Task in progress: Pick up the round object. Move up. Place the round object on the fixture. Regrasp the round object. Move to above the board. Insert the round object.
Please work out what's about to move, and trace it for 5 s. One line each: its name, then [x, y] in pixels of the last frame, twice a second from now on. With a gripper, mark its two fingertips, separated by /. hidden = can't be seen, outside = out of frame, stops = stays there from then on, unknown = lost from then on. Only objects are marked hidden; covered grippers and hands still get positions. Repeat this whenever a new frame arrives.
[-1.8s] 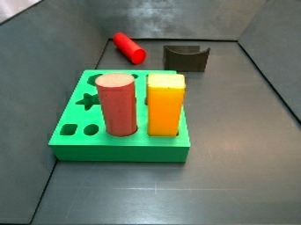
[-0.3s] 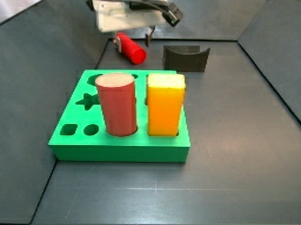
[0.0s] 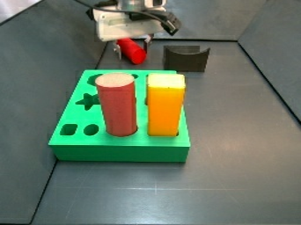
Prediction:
bright red cylinder: [129, 48] [130, 49] [132, 48] [131, 43] [131, 31] [131, 17] [136, 9] [141, 2] hidden hidden hidden
gripper: [145, 54]/[122, 59] [139, 58]/[129, 60] [140, 57]/[130, 59] [141, 53]/[131, 56] [141, 41]/[131, 43] [142, 26]/[131, 28] [141, 8]/[129, 10] outside outside outside [182, 6]/[166, 7]

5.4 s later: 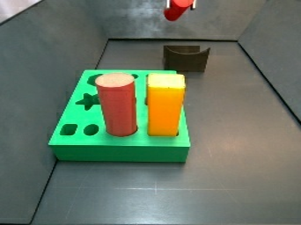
bright red cylinder: [178, 6] [185, 11] [187, 16] [187, 29] [187, 38] [186, 43] stops
gripper: [190, 10]/[175, 10] [199, 10]/[183, 9] [201, 9]/[185, 8] [198, 34]/[183, 33] [203, 49]/[176, 48] [210, 31]/[177, 31] [216, 5]/[179, 5] outside outside outside outside

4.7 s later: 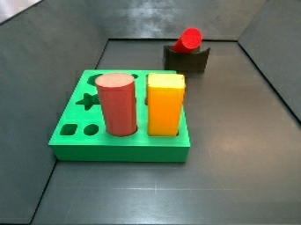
bright red cylinder: [186, 44] [186, 44] [186, 44] [186, 44] [186, 44] [186, 44] [186, 44] [186, 23] [185, 3] hidden [171, 0]
gripper: outside outside outside outside [215, 3]/[181, 2] [210, 30]/[178, 30] [198, 45]/[185, 45] [197, 24]/[183, 25] outside outside outside

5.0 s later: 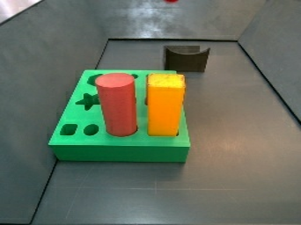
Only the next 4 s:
bright red cylinder: [171, 0] [156, 0] [145, 7] [134, 14] [127, 25] [127, 44] [120, 61] [117, 65] [118, 77]
gripper: outside outside outside outside outside [141, 30]/[116, 28] [133, 48]/[110, 46] [128, 53]/[106, 51] [128, 67]/[108, 66]

